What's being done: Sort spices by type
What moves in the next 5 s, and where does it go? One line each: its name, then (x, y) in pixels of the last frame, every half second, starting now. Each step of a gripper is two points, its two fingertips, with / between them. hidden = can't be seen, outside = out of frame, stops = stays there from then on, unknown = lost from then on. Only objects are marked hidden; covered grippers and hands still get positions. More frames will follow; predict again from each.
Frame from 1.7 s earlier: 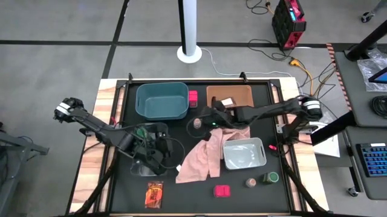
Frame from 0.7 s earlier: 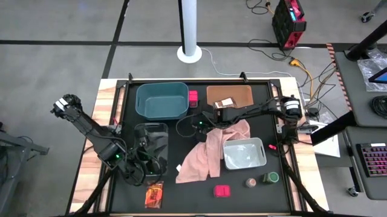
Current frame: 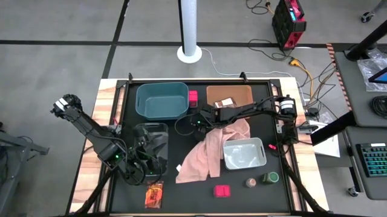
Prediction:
right gripper: (195, 128)/(197, 120) (208, 138)/(208, 129) (220, 147)/(220, 139) (230, 155)/(230, 147) stops

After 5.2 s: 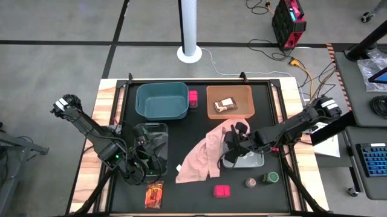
spice container with pink lid: (222, 191) (222, 191) (222, 191) (222, 191) (222, 191) (222, 191) (220, 193) (219, 194) (211, 186) (203, 175) (198, 172)
left gripper: (166, 143)/(148, 132) (166, 143)/(148, 132) (167, 151)/(149, 140) (171, 161)/(154, 149) (174, 161)/(156, 149) (174, 162)/(156, 149) (174, 162)/(157, 149) (175, 162)/(157, 149) (179, 170)/(170, 156) (185, 181)/(186, 164) (187, 180)/(189, 165)
right gripper: (228, 157)/(229, 145) (227, 160)/(227, 145) (234, 173)/(229, 158) (239, 187)/(235, 172) (226, 199)/(226, 183) (223, 198)/(223, 184) (221, 199)/(222, 186) (219, 199)/(220, 188) (211, 191)/(213, 179) (201, 181)/(203, 169) (198, 179)/(200, 166)

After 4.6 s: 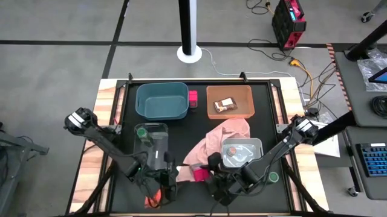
spice container with pink lid: (201, 172) (198, 172) (195, 172) (192, 177) (190, 184) (188, 189) (184, 187) (185, 185) (186, 182) (187, 178) (192, 174)
left gripper: (186, 183)/(189, 165) (187, 180)/(189, 165) (187, 177)/(190, 164) (187, 181)/(189, 169) (187, 186)/(189, 174) (186, 190)/(187, 179) (183, 189)/(184, 177) (184, 187)/(185, 174) (184, 185)/(186, 170) (185, 184)/(187, 165) (189, 181)/(189, 164)
right gripper: (200, 178)/(201, 166) (198, 179)/(200, 166) (197, 180)/(199, 165) (203, 184)/(205, 170) (212, 189)/(212, 176) (214, 192)/(214, 179) (196, 191)/(195, 176) (193, 188)/(192, 173) (193, 185)/(191, 171) (192, 183)/(190, 169) (197, 179)/(196, 165)

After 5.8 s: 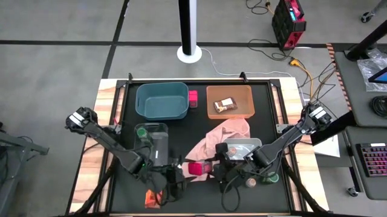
spice container with pink lid: (200, 168) (199, 167) (197, 161) (185, 142) (169, 116) (159, 103) (167, 101) (171, 102) stops
left gripper: (196, 177)/(193, 161) (198, 173)/(197, 161) (197, 166)/(197, 156) (187, 148)/(186, 138) (170, 122)/(171, 112) (158, 109)/(162, 100) (166, 108)/(170, 98) (171, 108)/(174, 98) stops
right gripper: (204, 172)/(205, 160) (204, 172)/(205, 159) (205, 172)/(205, 158) (208, 170)/(207, 155) (211, 165)/(210, 153) (209, 158)/(208, 146) (208, 153)/(206, 142) (207, 151)/(206, 139) stops

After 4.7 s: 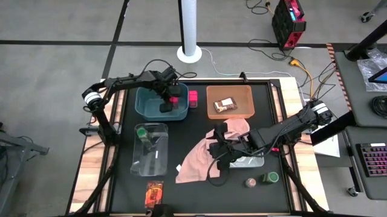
left gripper: (172, 108)/(175, 98) (170, 110)/(175, 97) (166, 110)/(174, 95) (162, 112)/(169, 98) (162, 133)/(167, 118) (161, 149)/(165, 133) (163, 154)/(166, 139) stops
right gripper: (206, 149)/(205, 138) (206, 149)/(205, 138) (206, 149)/(205, 138) (212, 149)/(212, 137) (221, 155)/(221, 142) (229, 163)/(230, 148) (239, 174)/(238, 159) (254, 183)/(252, 169) (264, 186)/(261, 173) stops

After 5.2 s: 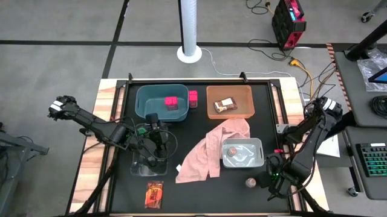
spice bottle with green lid: hidden hidden hidden hidden (211, 158) (191, 153) (165, 147) (155, 145) stops
left gripper: (163, 155)/(166, 139) (163, 155)/(166, 139) (162, 154)/(165, 139) (160, 154)/(160, 138) (154, 156)/(152, 139) (150, 158)/(148, 141) (149, 158)/(146, 141) (146, 158)/(142, 142) (145, 158)/(141, 142) (146, 157)/(139, 142) (147, 155)/(137, 141)
right gripper: (265, 183)/(264, 174) (266, 184)/(264, 175) (266, 186)/(264, 176) (253, 182)/(252, 173) (224, 170)/(223, 160) (190, 158)/(189, 148) (163, 152)/(162, 142) (153, 151)/(152, 141) (150, 151)/(150, 140) (156, 153)/(155, 140) (163, 156)/(162, 139)

